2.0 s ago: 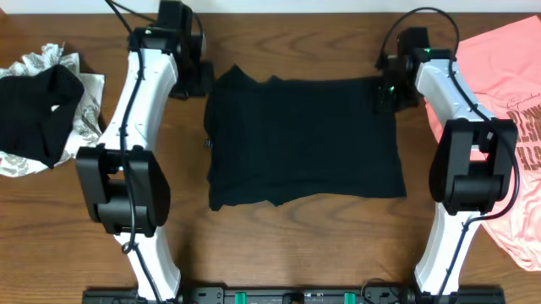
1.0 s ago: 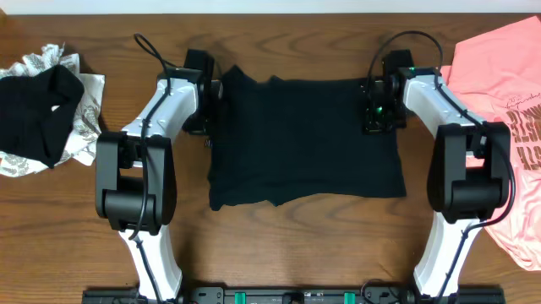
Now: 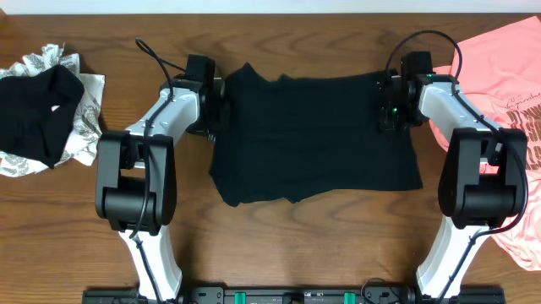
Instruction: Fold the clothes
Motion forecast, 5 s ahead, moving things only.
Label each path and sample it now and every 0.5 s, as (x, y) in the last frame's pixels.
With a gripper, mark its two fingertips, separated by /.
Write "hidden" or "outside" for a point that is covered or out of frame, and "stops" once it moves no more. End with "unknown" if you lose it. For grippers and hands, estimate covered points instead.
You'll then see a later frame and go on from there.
black t-shirt: (313, 135) (326, 132) stops
robot's left gripper: (220, 122)/(222, 122) (214, 108)/(225, 109) (201, 107)/(230, 106) (216, 151)/(249, 147) (212, 169)/(244, 163) (212, 180)/(243, 171) (212, 181)/(244, 169) (209, 179)/(242, 168) stops
robot's right gripper: (384, 126)/(384, 126) (375, 123)/(396, 121) (372, 113)/(402, 112) (394, 129)/(427, 135) (411, 143)/(447, 155) (411, 160)/(447, 174) (407, 161)/(443, 172) (420, 142)/(421, 142) (427, 93)/(427, 93) (435, 91)/(435, 91) (430, 96)/(430, 96)

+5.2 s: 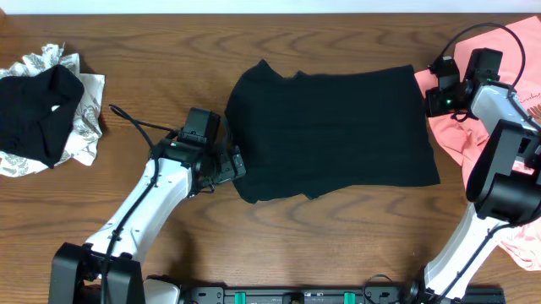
pink printed t-shirt: (504, 133) (507, 133) (518, 143) stops
robot's right gripper: (429, 101)/(429, 101) (447, 102)/(447, 102) (525, 133)/(525, 133) outside (478, 123)/(478, 123) (427, 141)/(436, 145) (416, 147)/(436, 154) (409, 133)/(434, 139) (414, 165)/(444, 176) (411, 169)/(438, 175) (420, 169)/(430, 171)

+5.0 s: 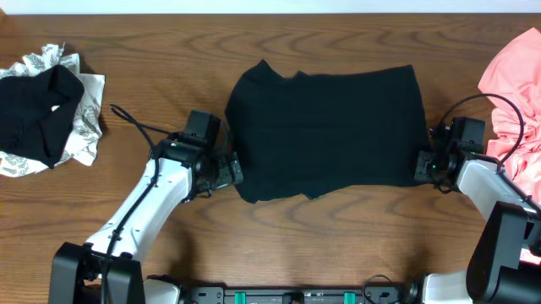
black t-shirt: (329, 132) (329, 132) (329, 132) (329, 132) (329, 132) (328, 132) (326, 130) (325, 124) (325, 118) (325, 114) (325, 110)
robot's left gripper: (201, 185)/(239, 173) (216, 195)/(249, 178) (239, 198)/(264, 182) (248, 195)/(261, 187) (246, 201)/(263, 188) (253, 195)/(256, 194) (247, 182)/(248, 182) (236, 170)/(237, 170) (237, 148)/(238, 148) (236, 134)/(237, 134) (239, 132)/(240, 132)
robot's right gripper: (420, 169)/(430, 171) (418, 167)/(428, 169) (416, 167)/(427, 169) (416, 166)/(427, 169) (416, 166)/(426, 169) (418, 173)/(418, 173) (420, 173)/(420, 173) (424, 162)/(424, 162) (426, 154)/(426, 154) (428, 142)/(428, 142) (430, 134)/(430, 134)

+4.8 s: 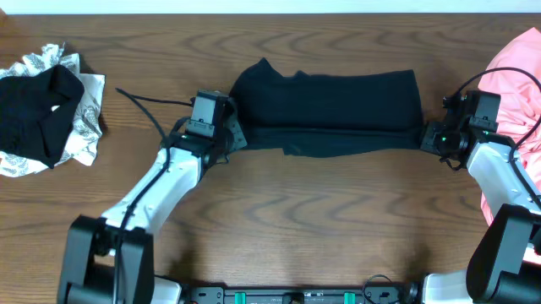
black t-shirt: (325, 111) (326, 109) (325, 108) (323, 108) (323, 108) (323, 109) (322, 110) (322, 111) (320, 117) (314, 130) (319, 132)
robot's left gripper: (238, 132)/(239, 132) (241, 119)/(241, 119) (240, 113)/(241, 113) (236, 110)/(247, 106) (237, 99)/(257, 97) (255, 100)/(256, 100) (257, 93)/(258, 93) (255, 111)/(256, 111) (251, 124)/(252, 124) (244, 144)/(244, 144) (241, 134)/(250, 134)
robot's right gripper: (429, 137)/(429, 137) (431, 131)/(431, 131) (426, 132)/(430, 133) (419, 131)/(427, 133) (416, 135)/(426, 139) (383, 106)/(383, 106) (359, 110)/(359, 110) (355, 116)/(355, 116) (356, 123)/(356, 123) (357, 135)/(357, 135) (354, 132)/(366, 130)

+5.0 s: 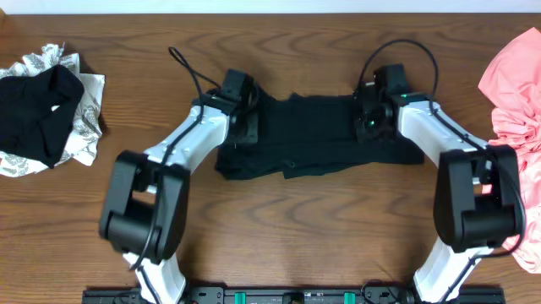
robot's left gripper: (241, 134)/(250, 134) (230, 128)/(258, 128) (229, 133)/(265, 134) stops
robot's right gripper: (354, 132)/(366, 130) (396, 127)/(418, 130) (422, 147)/(440, 157) (415, 161)/(425, 167) (413, 159)/(422, 165) (413, 158)/(427, 163) (416, 156)/(426, 159) (415, 158)/(426, 161) (419, 162)/(419, 162) (416, 132)/(416, 132) (420, 112)/(420, 112)

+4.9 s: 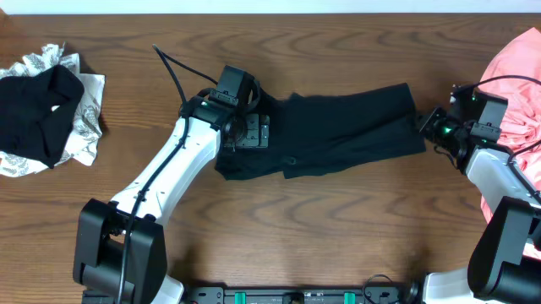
robot's left gripper: (229, 133)/(265, 134) (229, 133)/(265, 134) (230, 129)/(267, 130) (234, 126)/(245, 126) (224, 122)/(224, 122) stops
robot's right gripper: (418, 116)/(418, 116) (414, 98)/(426, 105) (385, 118)/(393, 118) (340, 143)/(340, 143) (316, 162)/(316, 162) (316, 173)/(316, 173) (313, 167)/(313, 167) (314, 165)/(314, 165) (312, 155)/(312, 155) (308, 138)/(308, 138) (307, 122)/(307, 122)

